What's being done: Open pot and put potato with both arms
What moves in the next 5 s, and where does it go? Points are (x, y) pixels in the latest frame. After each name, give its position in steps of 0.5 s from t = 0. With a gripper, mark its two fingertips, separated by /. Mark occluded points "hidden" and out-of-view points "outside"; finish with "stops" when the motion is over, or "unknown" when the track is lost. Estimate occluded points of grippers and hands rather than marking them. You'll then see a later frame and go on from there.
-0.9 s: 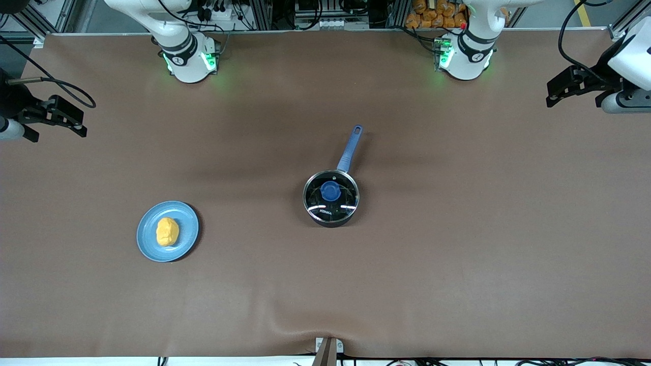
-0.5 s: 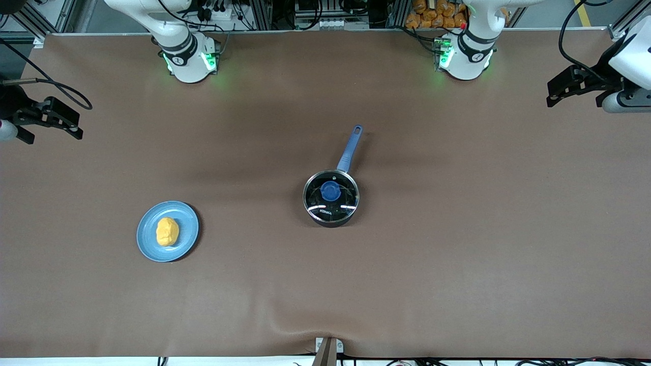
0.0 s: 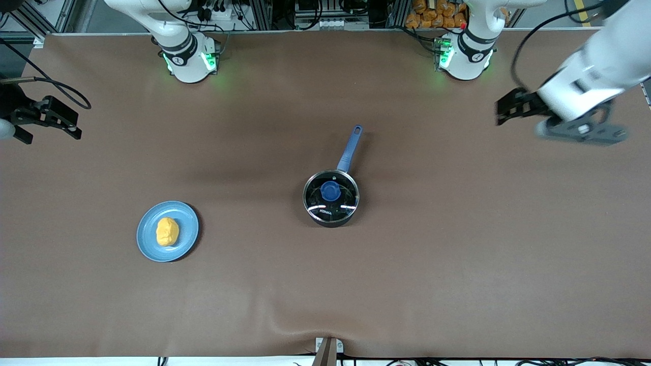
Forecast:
yellow potato: (167, 232) (167, 232) (167, 232) (167, 232) (167, 232) (167, 232) (167, 232) (167, 233) (155, 232) (144, 229) (146, 227)
robot's left gripper: (499, 123)/(541, 127) (411, 156)/(448, 154) (352, 182)/(384, 173) (328, 188)/(356, 175) (319, 193)/(342, 175) (319, 196)/(343, 179) (321, 196)/(345, 182) (322, 196)/(345, 184) (320, 199)/(342, 188) stops
robot's right gripper: (34, 141)/(79, 136) (44, 151)/(87, 147) (77, 188)/(112, 185) (114, 207)/(143, 206) (140, 217)/(166, 219) (153, 224)/(178, 226) (157, 226)/(181, 228) (166, 227)/(179, 228) (153, 225)/(167, 226) (143, 220)/(158, 221) (143, 220)/(157, 220)

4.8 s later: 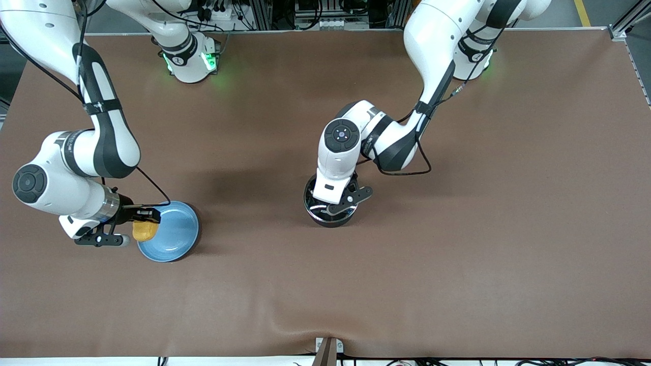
yellow potato: (144, 228) (149, 226) (166, 221) (245, 208) (304, 206) (331, 206) stops
glass lid with blue knob: (331, 196) (357, 201) (392, 205) (458, 205) (477, 205) stops
robot's left gripper: (322, 199)/(339, 191) (323, 204)/(340, 195) (389, 209)/(408, 200) (456, 207)/(475, 199) (477, 206)/(495, 201) (469, 206)/(485, 201) (472, 208)/(491, 202) (485, 212)/(512, 205) (523, 185)/(556, 177) (548, 135)/(586, 129) (552, 123)/(591, 117)
robot's right gripper: (143, 220)/(158, 220) (139, 219)/(154, 219) (163, 213)/(179, 213) (246, 198)/(262, 200) (304, 198)/(320, 198) (326, 198)/(341, 198) (327, 200)/(341, 199) (328, 202)/(342, 201) (324, 203)/(343, 203) (299, 194)/(321, 194) (164, 159)/(196, 160)

